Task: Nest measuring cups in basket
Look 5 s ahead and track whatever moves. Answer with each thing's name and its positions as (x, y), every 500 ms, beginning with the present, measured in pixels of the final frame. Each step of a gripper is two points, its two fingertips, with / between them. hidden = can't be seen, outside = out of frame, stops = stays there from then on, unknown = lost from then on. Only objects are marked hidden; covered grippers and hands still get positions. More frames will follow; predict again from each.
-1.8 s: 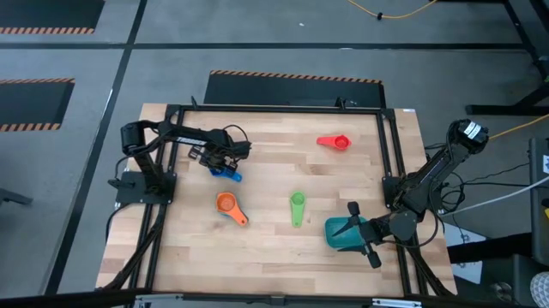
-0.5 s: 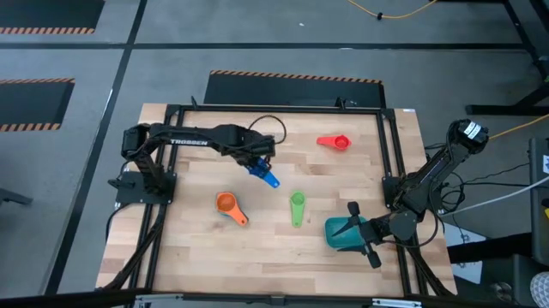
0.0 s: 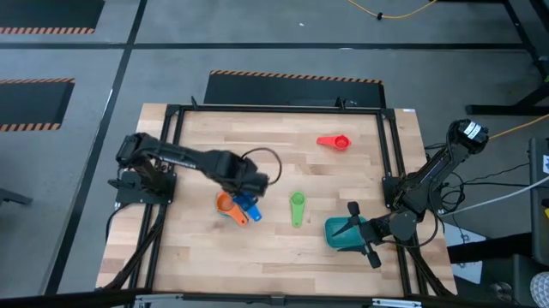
blue measuring cup: (246, 204) (230, 208) (231, 206) (234, 204) (232, 203) (229, 202) stops
robot's left gripper: (236, 187)/(237, 189) (220, 191)/(221, 193) (221, 192)/(223, 194) (224, 191)/(226, 192) (222, 188)/(223, 189) (216, 193)/(218, 194) (215, 193)/(218, 194) (215, 187)/(221, 191) (231, 188)/(235, 192) (244, 190)/(248, 195) (248, 195)/(252, 199)
robot's right gripper: (337, 250)/(332, 237) (337, 250)/(332, 237) (337, 250)/(332, 237) (337, 250)/(332, 237) (338, 251)/(333, 238) (338, 250)/(332, 237) (338, 250)/(333, 237) (338, 250)/(333, 237) (334, 241)/(330, 228) (322, 199)/(324, 187) (333, 151)/(339, 144)

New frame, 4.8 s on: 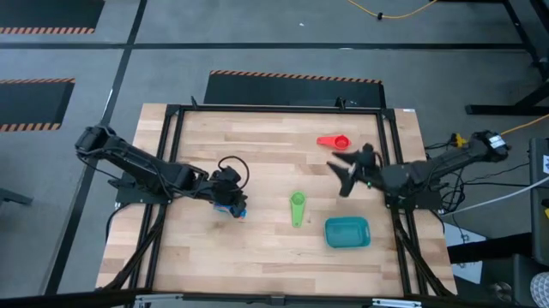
red measuring cup: (335, 142) (335, 142) (335, 142) (335, 142) (336, 142) (335, 143) (327, 155) (313, 179) (302, 206) (308, 244) (310, 255)
robot's right gripper: (327, 163)/(332, 154) (339, 141)/(346, 136) (350, 137)/(358, 133) (350, 137)/(358, 135) (345, 143)/(353, 140) (344, 146)/(348, 145) (338, 144)/(338, 143) (312, 150)/(312, 149) (303, 193)/(303, 192) (303, 228)/(303, 227) (305, 240)/(305, 239)

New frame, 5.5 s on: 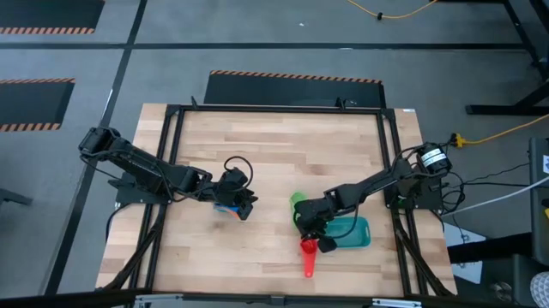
robot's left gripper: (255, 194)/(259, 199) (255, 194)/(259, 199) (257, 195)/(260, 199) (277, 201)/(278, 207) (312, 212)/(314, 220) (329, 230)/(330, 239) (324, 235)/(325, 242) (317, 235)/(318, 242) (315, 234)/(316, 241) (315, 235)/(316, 242) (313, 238)/(313, 244)
robot's right gripper: (303, 241)/(303, 239) (304, 242)/(302, 237) (304, 248)/(300, 243) (332, 243)/(328, 237) (354, 233)/(351, 226) stops

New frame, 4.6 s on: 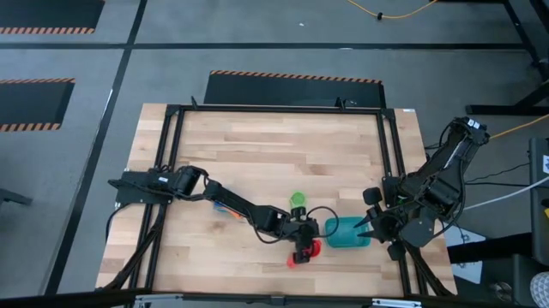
red measuring cup: (305, 253) (305, 253) (306, 252) (302, 242) (271, 226) (240, 212) (230, 205) (229, 204) stops
robot's left gripper: (314, 236)/(315, 243) (313, 239)/(313, 243) (314, 241)/(314, 242) (303, 227)/(303, 227) (254, 201)/(255, 201) (228, 195)/(228, 195) (214, 194)/(214, 194) (216, 190)/(217, 190) (216, 192)/(217, 192) (211, 194)/(216, 194) (206, 212)/(211, 214)
robot's right gripper: (358, 234)/(355, 227) (358, 234)/(355, 228) (358, 234)/(355, 228) (357, 235)/(354, 228) (351, 225)/(349, 218) stops

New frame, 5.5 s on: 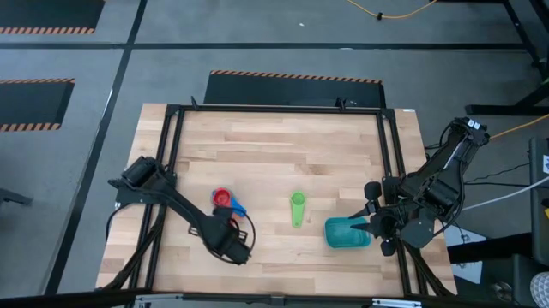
robot's left gripper: (216, 229)/(221, 230) (228, 222)/(233, 223) (235, 217)/(241, 219) (243, 219)/(248, 221) (260, 200)/(265, 202) (258, 190)/(263, 194) (246, 192)/(251, 195) (240, 203)/(244, 207) (267, 200)/(271, 203) (306, 178)/(310, 183) (312, 170)/(315, 176)

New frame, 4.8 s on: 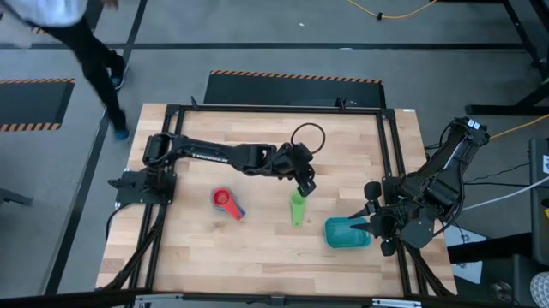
robot's left gripper: (312, 168)/(315, 173) (309, 161)/(312, 166) (302, 179)/(304, 184) (299, 188)/(302, 193) (296, 189)/(298, 194) (295, 189)/(298, 194) (296, 191)/(298, 197) (295, 193)/(297, 197) (297, 195)/(298, 196) (306, 194)/(306, 194) (303, 191)/(303, 191)

